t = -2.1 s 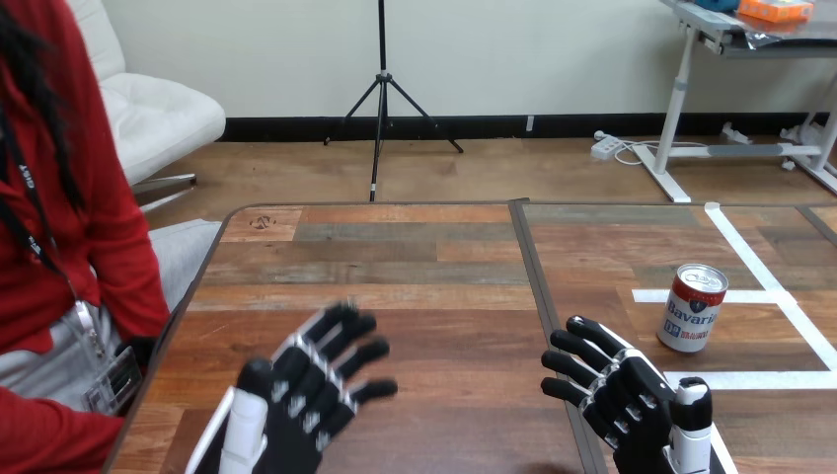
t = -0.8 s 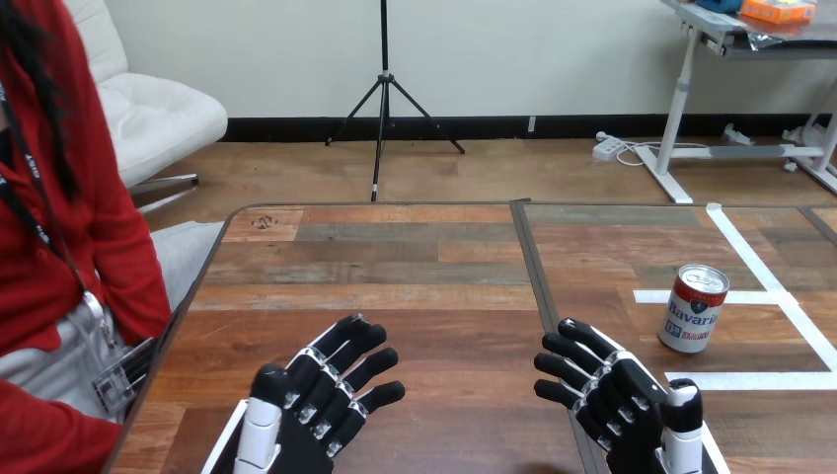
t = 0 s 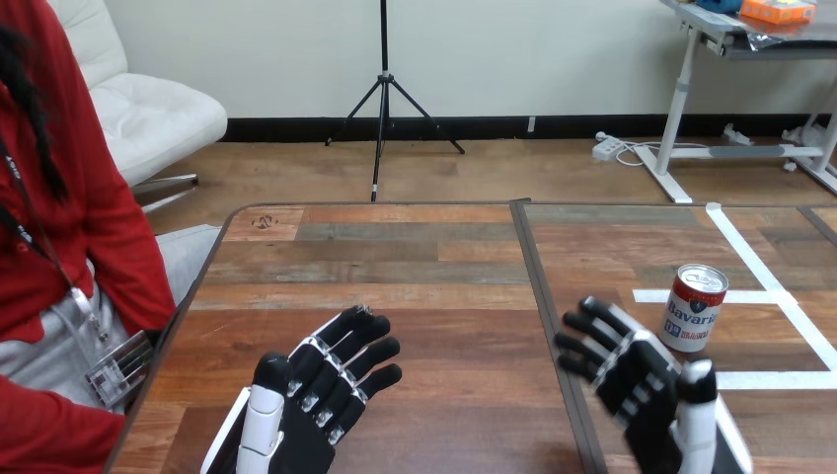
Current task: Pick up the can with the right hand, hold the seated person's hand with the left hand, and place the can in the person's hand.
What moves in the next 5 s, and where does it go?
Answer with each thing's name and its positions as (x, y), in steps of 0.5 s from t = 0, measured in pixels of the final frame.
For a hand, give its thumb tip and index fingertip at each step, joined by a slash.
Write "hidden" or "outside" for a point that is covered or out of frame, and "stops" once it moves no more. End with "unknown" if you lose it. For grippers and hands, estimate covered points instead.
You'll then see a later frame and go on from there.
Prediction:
right robot hand: (700, 367)/(587, 305) (740, 318)/(637, 257) (813, 255)/(715, 186) (817, 220)/(755, 151) (820, 185)/(794, 115) (824, 149)/(833, 80) (769, 189)/(796, 135) (726, 224)/(769, 180) (707, 243)/(761, 200) (694, 250)/(755, 208) (677, 262)/(742, 218)
human hand on the right: outside outside outside outside outside (293, 306)/(323, 327) (300, 329)/(325, 351) (307, 341)/(328, 365) stops

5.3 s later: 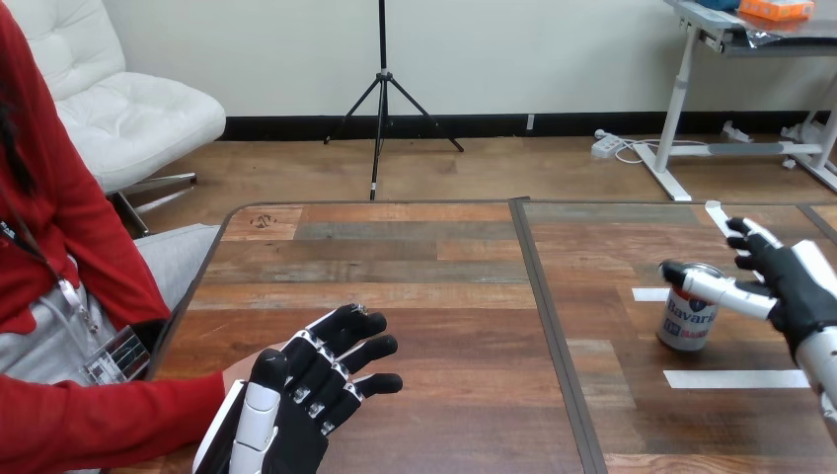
red and white Bavaria can: (692, 308) (692, 308) (691, 307) (686, 305) (680, 304) (674, 303) (669, 305) (666, 311) (663, 317) stops
right robot hand: (667, 270)/(734, 224) (658, 295)/(724, 244) (649, 317)/(715, 262) (643, 326)/(706, 266) (641, 331)/(700, 267) (633, 328)/(692, 267) (629, 324)/(685, 267) (627, 315)/(677, 269) (625, 306)/(668, 271) stops
human hand on the right: (309, 340)/(328, 365) (306, 343)/(327, 367) (303, 346)/(326, 368) (303, 347)/(326, 369) (303, 347)/(326, 369) (303, 347)/(326, 369) (303, 347)/(326, 369) (303, 347)/(326, 369) (303, 347)/(326, 369) (306, 330)/(329, 347) (310, 315)/(333, 330)

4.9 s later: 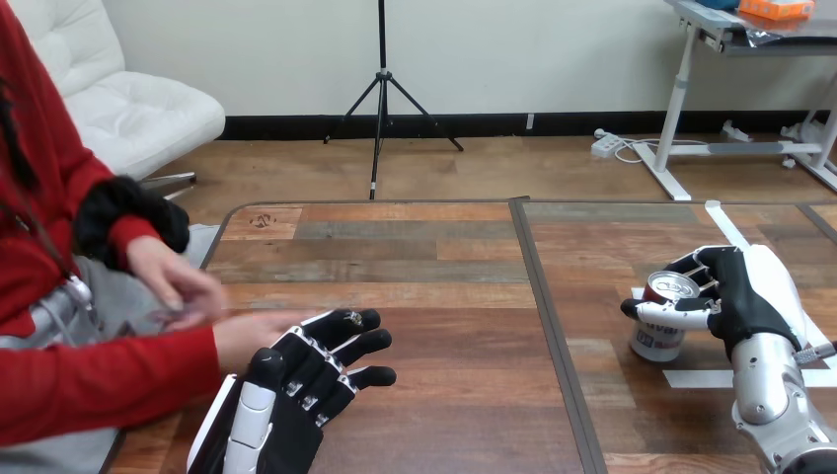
red and white Bavaria can: (663, 317) (659, 317) (657, 318) (651, 320) (654, 315) (669, 308) (680, 305) stops
left robot hand: (267, 354)/(354, 317) (267, 356)/(353, 320) (266, 354)/(351, 320) (269, 345)/(349, 305) (299, 344)/(344, 275) (302, 328)/(318, 229) (309, 312)/(303, 194) (328, 308)/(299, 173) (343, 315)/(292, 158) (351, 342)/(309, 192) (353, 379)/(338, 253)
right robot hand: (626, 308)/(666, 270) (622, 309)/(661, 270) (620, 310)/(657, 271) (616, 312)/(650, 271) (620, 308)/(651, 266) (633, 301)/(664, 262) (642, 298)/(674, 259) stops
human hand on the right: (307, 316)/(332, 330) (320, 312)/(334, 331) (303, 321)/(328, 341) (300, 316)/(319, 340) (286, 313)/(299, 340) (277, 314)/(284, 343) (311, 317)/(312, 344) (366, 329)/(363, 351) (377, 334)/(373, 355) stops
human hand on the left: (177, 306)/(217, 314) (179, 322)/(221, 318) (205, 314)/(236, 314) (231, 304)/(252, 302) (227, 302)/(252, 300) (220, 300)/(250, 301) (160, 316)/(192, 318) outside outside outside outside

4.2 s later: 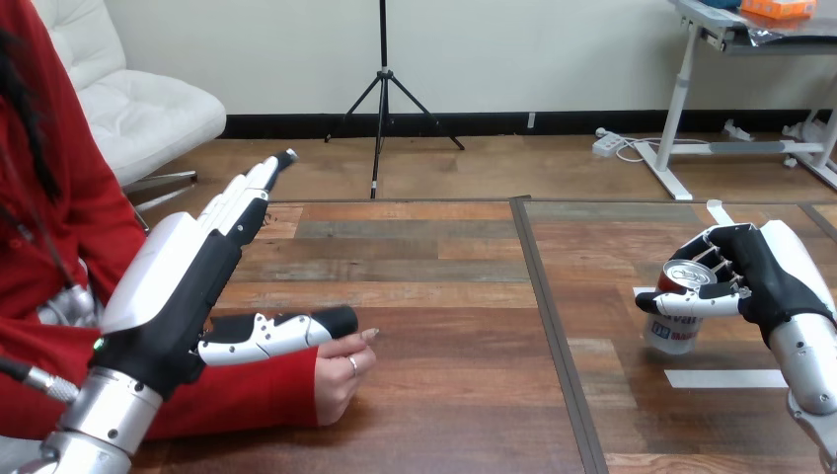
left robot hand: (349, 319)/(292, 156) (352, 357)/(320, 217) (354, 394)/(349, 278) (340, 427)/(353, 312) (327, 427)/(344, 313) (314, 424)/(331, 308) (305, 416)/(320, 299) (293, 420)/(311, 301) (292, 433)/(311, 316) (284, 445)/(307, 330) (282, 447)/(305, 334)
human hand on the right: (377, 333)/(373, 355) (377, 332)/(373, 354) (378, 331)/(373, 354) (379, 334)/(374, 355) (381, 335)/(374, 356) (382, 336)/(375, 356) (382, 338)/(376, 358) (385, 339)/(377, 359) (388, 342)/(379, 361) (394, 346)/(385, 365) (397, 348)/(387, 368)

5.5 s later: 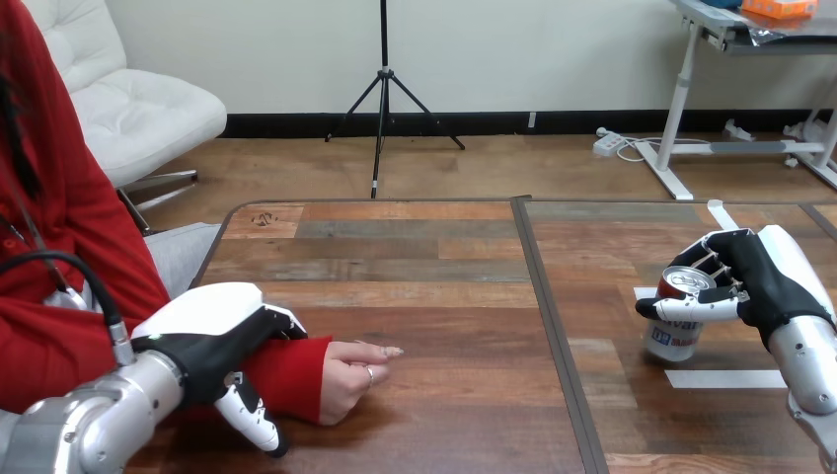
red and white Bavaria can: (679, 314) (678, 312) (677, 310) (677, 310) (677, 310) (677, 310) (675, 311) (665, 312) (651, 314) (637, 315) (616, 310)
left robot hand: (280, 448)/(302, 338) (282, 441)/(301, 341) (286, 438)/(302, 345) (290, 431)/(302, 348) (296, 426)/(302, 344) (302, 408)/(302, 327) (306, 392)/(302, 312) (309, 382)/(304, 300) (314, 375)/(308, 292) (319, 368)/(312, 284) (323, 368)/(316, 282)
right robot hand: (641, 308)/(672, 266) (640, 306)/(671, 264) (640, 304)/(671, 263) (640, 302)/(670, 262) (640, 302)/(670, 262) (640, 302)/(670, 262) (637, 303)/(667, 262) (628, 305)/(657, 264) (615, 306)/(643, 266) (602, 308)/(629, 268) (581, 304)/(608, 262)
human hand on the right: (400, 351)/(390, 371) (406, 356)/(393, 374) (410, 362)/(397, 379) (411, 364)/(398, 383) (411, 354)/(399, 374) (411, 328)/(401, 347) (413, 306)/(404, 327) (415, 296)/(410, 317) (420, 291)/(423, 310) (425, 285)/(436, 304) (428, 286)/(445, 306)

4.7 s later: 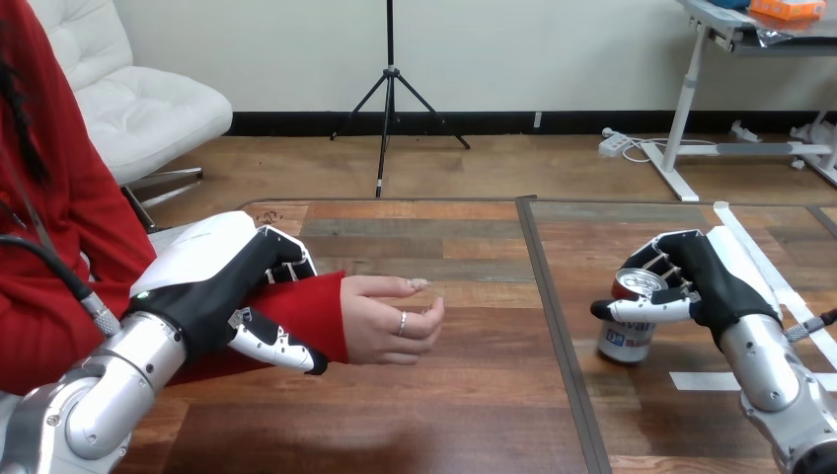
red and white Bavaria can: (632, 316) (605, 306) (578, 296) (551, 285) (520, 271) (491, 258) (470, 250) (449, 244) (443, 243) stops
left robot hand: (320, 365)/(314, 280) (325, 369)/(318, 284) (330, 373)/(322, 288) (334, 376)/(326, 292) (339, 379)/(330, 296) (344, 379)/(333, 298) (350, 367)/(336, 289) (357, 353)/(341, 276) stops
right robot hand: (596, 309)/(624, 268) (571, 301)/(598, 257) (545, 292)/(572, 246) (518, 283)/(544, 234) (488, 271)/(513, 219) (459, 259)/(483, 205) (437, 252)/(461, 196) (415, 249)/(437, 192) (407, 250)/(428, 193) (404, 252)/(425, 194) (403, 255)/(424, 196)
human hand on the right: (426, 283)/(441, 301) (430, 288)/(448, 309) (433, 294)/(455, 317) (435, 297)/(461, 324) (432, 288)/(466, 326) (429, 277)/(471, 324) (420, 255)/(476, 306) (411, 244)/(484, 283) (411, 238)/(478, 271) (413, 233)/(471, 265) (412, 237)/(469, 267)

